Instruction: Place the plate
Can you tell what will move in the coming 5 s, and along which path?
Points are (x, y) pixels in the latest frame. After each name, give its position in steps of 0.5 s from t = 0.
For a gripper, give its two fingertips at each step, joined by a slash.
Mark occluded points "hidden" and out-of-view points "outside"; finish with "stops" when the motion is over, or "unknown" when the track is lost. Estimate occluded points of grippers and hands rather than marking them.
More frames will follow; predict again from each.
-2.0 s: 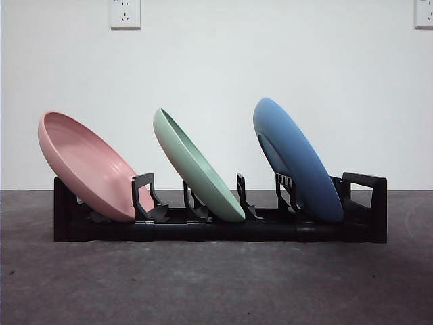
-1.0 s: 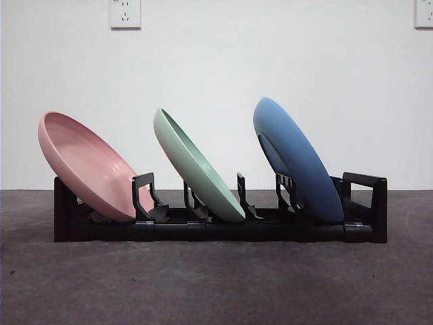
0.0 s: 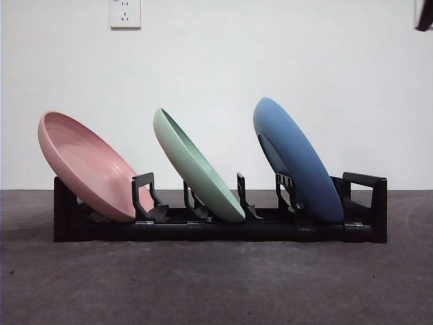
blue plate: (298, 160) (298, 160) (298, 160) (292, 146) (272, 74) (282, 7) (301, 46) (246, 163) (204, 220) (195, 273) (193, 283)
right gripper: (419, 30)/(432, 51) (297, 41)/(332, 60) (247, 95)/(272, 103) (252, 102)/(260, 101) (244, 51)/(252, 49) outside outside (242, 181)/(259, 169) (173, 237)/(189, 225) (166, 294)/(181, 275) (69, 32)/(99, 52)

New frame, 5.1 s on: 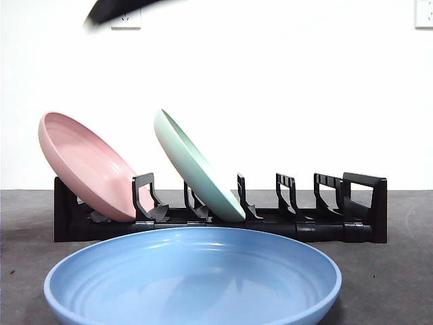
pink plate: (95, 167) (95, 167) (95, 167) (92, 167) (74, 134) (44, 79) (29, 73) (44, 100) (103, 181) (167, 247) (188, 275)
left gripper: outside (9, 73)/(59, 56) (35, 124)/(82, 113) (51, 122)/(61, 120) (43, 108)/(51, 108) outside outside outside (39, 202)/(51, 193) (57, 231)/(68, 225) (52, 240)/(92, 226)

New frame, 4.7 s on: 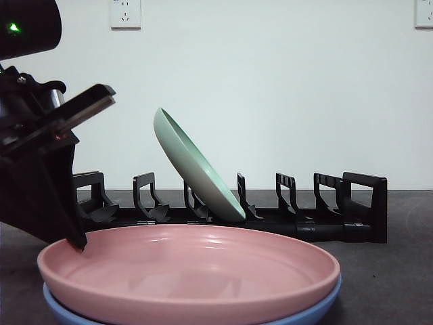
green plate: (198, 167) (198, 167) (198, 167) (198, 167) (198, 167) (198, 167) (187, 119) (178, 68) (211, 35) (185, 142) (176, 216)
right gripper: outside outside outside (147, 51)/(181, 72) (142, 84)/(172, 96) (147, 121)/(172, 122) (142, 76)/(154, 75) outside outside (95, 143)/(116, 132) (81, 215)/(102, 203)
left gripper: (70, 255)/(82, 250) (36, 227)/(101, 205) outside outside outside outside outside outside outside outside outside

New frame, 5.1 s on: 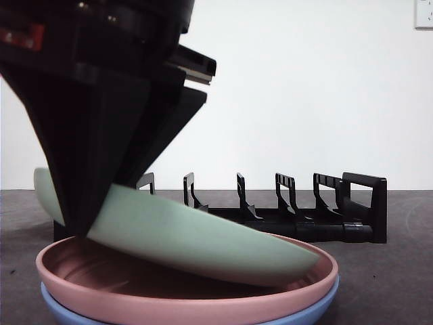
green plate: (175, 230) (185, 258) stops
right gripper: (77, 234)/(98, 222) (4, 268)/(75, 258) (198, 44)/(234, 63) (324, 61)/(336, 65) (309, 47)/(317, 52) (299, 36)/(303, 40) (295, 30)/(299, 34) (324, 20)/(329, 24) (357, 12)/(361, 15) outside outside

